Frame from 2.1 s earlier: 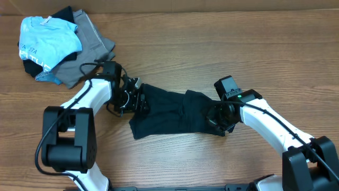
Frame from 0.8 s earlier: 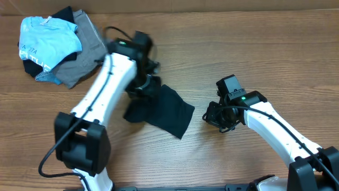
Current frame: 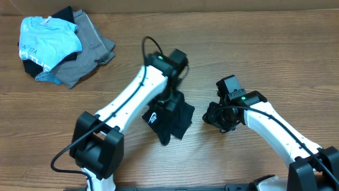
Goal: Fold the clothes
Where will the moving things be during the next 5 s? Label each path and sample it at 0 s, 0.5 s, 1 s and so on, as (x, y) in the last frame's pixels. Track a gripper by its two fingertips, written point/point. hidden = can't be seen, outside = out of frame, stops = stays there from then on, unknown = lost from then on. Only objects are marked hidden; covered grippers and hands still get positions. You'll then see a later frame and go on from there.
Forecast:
robot's left gripper: (154, 106)/(166, 111) (162, 99)/(162, 99) (182, 109)/(182, 109) (178, 108)/(178, 108) (170, 102)/(170, 102) (192, 115)/(192, 115) (168, 86)/(168, 86) (184, 101)/(184, 101) (185, 104)/(185, 105) (180, 122)/(180, 122) (175, 115)/(175, 115)
robot's right gripper: (205, 121)/(212, 124) (205, 121)/(213, 124) (205, 121)/(213, 124) (205, 120)/(214, 123) (206, 120)/(214, 123) (205, 119)/(213, 122) (214, 112)/(222, 115) (226, 110)/(233, 115) (226, 110)/(233, 115) (224, 110)/(231, 115) (216, 106)/(223, 110)

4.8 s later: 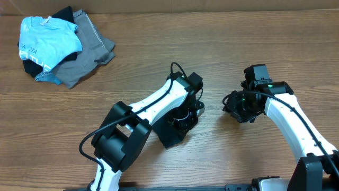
black Nike garment: (171, 117) (171, 116) (170, 115) (170, 115) (169, 115) (171, 116) (157, 95) (80, 44) (53, 38) (50, 40) (48, 39)
robot's left gripper: (183, 135)/(183, 135) (156, 103)/(156, 103) (150, 120)/(150, 120) (138, 110)/(144, 111) (142, 98)/(162, 101) (161, 109)/(170, 110) (158, 99)/(159, 100) (71, 33)/(72, 32) (23, 52)/(41, 36) (32, 36)/(62, 31) (73, 70)/(115, 85)
robot's right gripper: (224, 110)/(231, 114) (201, 106)/(206, 108) (190, 117)/(192, 118) (191, 122)/(193, 123) (190, 122)/(194, 124) (190, 122)/(193, 123) (194, 119)/(196, 120) (198, 104)/(201, 106) (200, 111)/(203, 113) (211, 88)/(218, 89) (224, 95)/(250, 89)

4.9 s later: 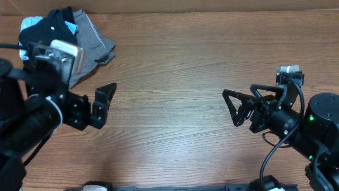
robot's left gripper: (72, 71)/(114, 86) (73, 68)/(114, 82) (73, 68)/(114, 82) (72, 68)/(114, 82) (72, 68)/(114, 82) (72, 68)/(114, 82) (65, 68)/(108, 81) (74, 66)/(114, 76) (77, 107)/(114, 113) (91, 111)/(120, 113) (92, 112)/(121, 113)
robot's right gripper: (224, 93)/(250, 87) (226, 99)/(254, 95) (238, 96)/(272, 82) (230, 121)/(258, 110) (223, 118)/(249, 107) stops

